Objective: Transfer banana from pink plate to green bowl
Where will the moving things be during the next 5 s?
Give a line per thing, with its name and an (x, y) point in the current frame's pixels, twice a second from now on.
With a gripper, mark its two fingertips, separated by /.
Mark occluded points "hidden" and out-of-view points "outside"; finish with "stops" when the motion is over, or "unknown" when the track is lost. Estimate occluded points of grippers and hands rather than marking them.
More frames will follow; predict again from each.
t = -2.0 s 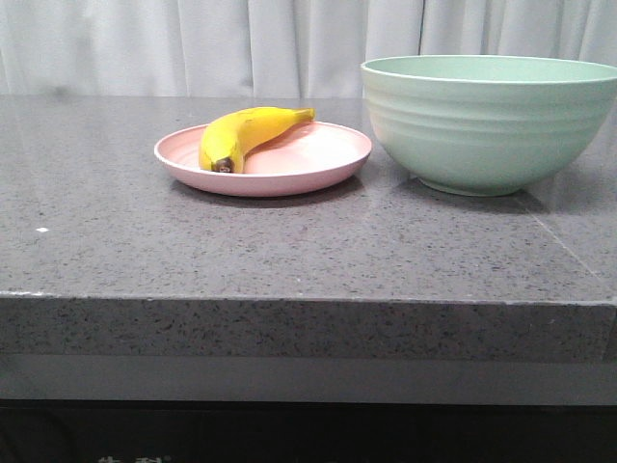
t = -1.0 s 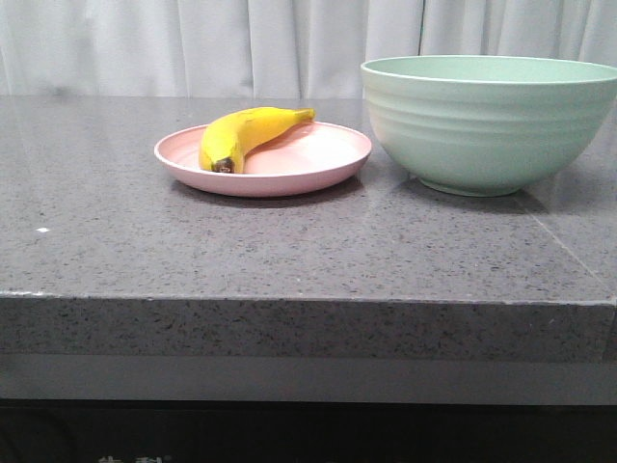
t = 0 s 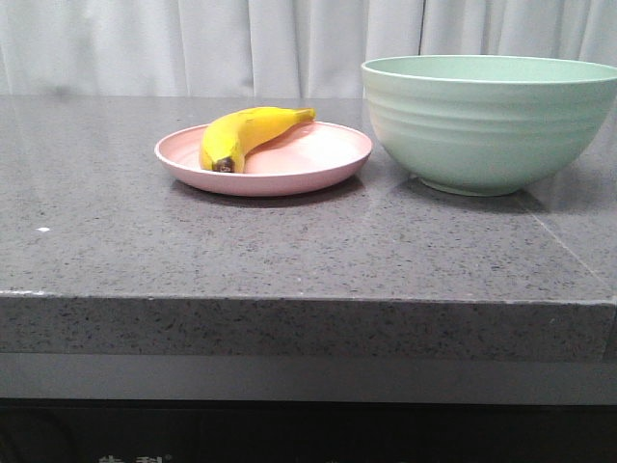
yellow banana: (247, 133) (247, 133) (247, 133) (247, 133) (247, 133) (246, 117) (242, 43) (191, 6) (168, 6) (162, 7) (162, 7)
robot's left gripper: outside outside outside (155, 84)/(230, 76) (190, 145)/(249, 143) (200, 156)/(233, 156) (180, 96)/(208, 98) (141, 6)/(170, 9) (121, 10)/(151, 11) stops

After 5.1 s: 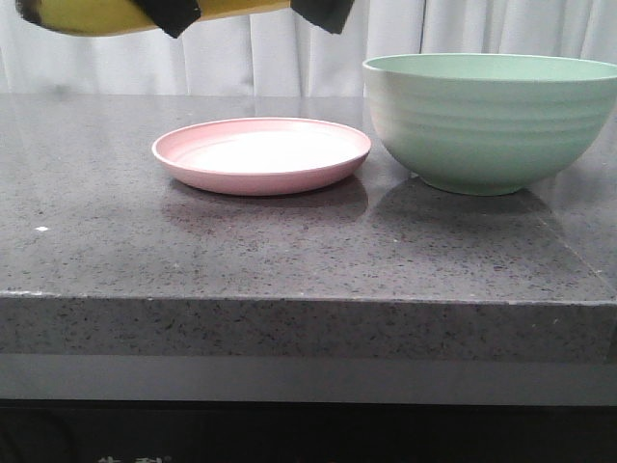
yellow banana: (162, 7) (162, 4) (273, 7) (386, 11) (475, 22) (475, 60) (521, 79) (541, 84) (546, 81) stops
robot's left gripper: (119, 11)/(149, 12) (122, 5)/(159, 6) outside outside outside outside outside outside outside outside outside
robot's right gripper: outside outside outside outside outside (547, 6)/outside (575, 4)/outside outside outside outside outside

